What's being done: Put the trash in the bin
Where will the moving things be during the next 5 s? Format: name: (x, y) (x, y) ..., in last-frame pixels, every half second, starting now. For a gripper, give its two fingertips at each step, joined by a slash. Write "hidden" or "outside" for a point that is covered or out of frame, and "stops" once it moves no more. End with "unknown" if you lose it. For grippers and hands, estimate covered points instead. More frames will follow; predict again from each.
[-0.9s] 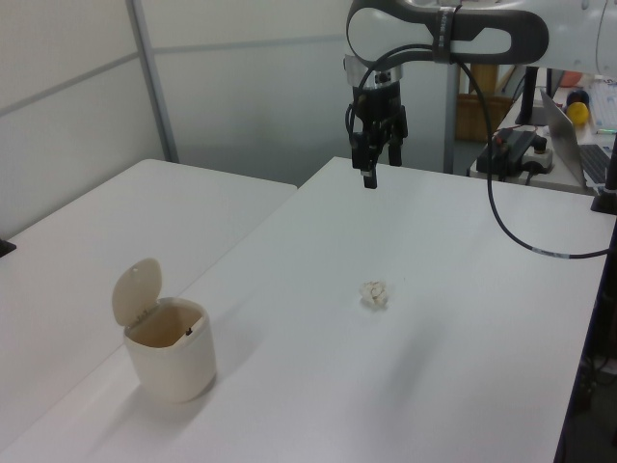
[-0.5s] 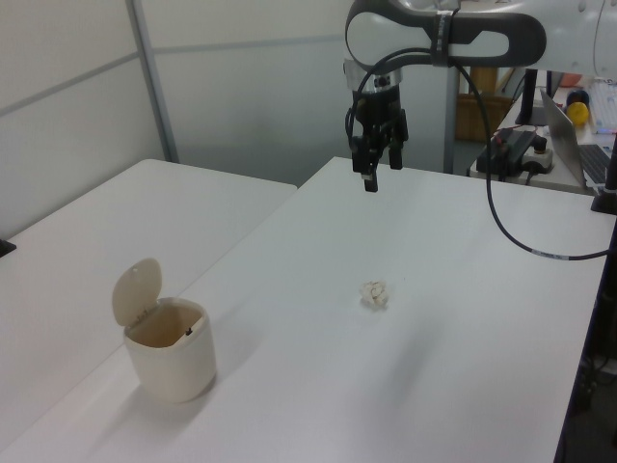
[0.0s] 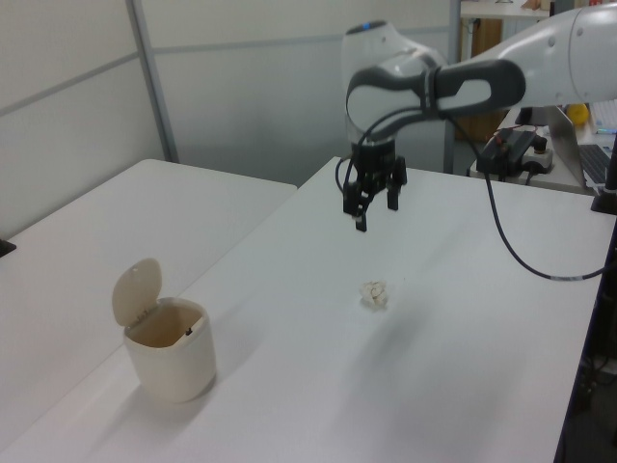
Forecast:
crumpled white paper ball: (374, 293) (374, 293) (374, 293) (374, 293) (373, 289) (324, 270) (242, 270) (182, 301) hidden hidden hidden
gripper: (392, 212)/(363, 231) (389, 248)/(356, 265) (398, 265)/(365, 284) (395, 284)/(362, 303) (384, 290)/(363, 302) (337, 276)/(326, 282) (244, 269)/(232, 272) (176, 302)/(161, 307) (189, 297)/(149, 309) (264, 262)/(227, 287) (344, 206)/(319, 234)

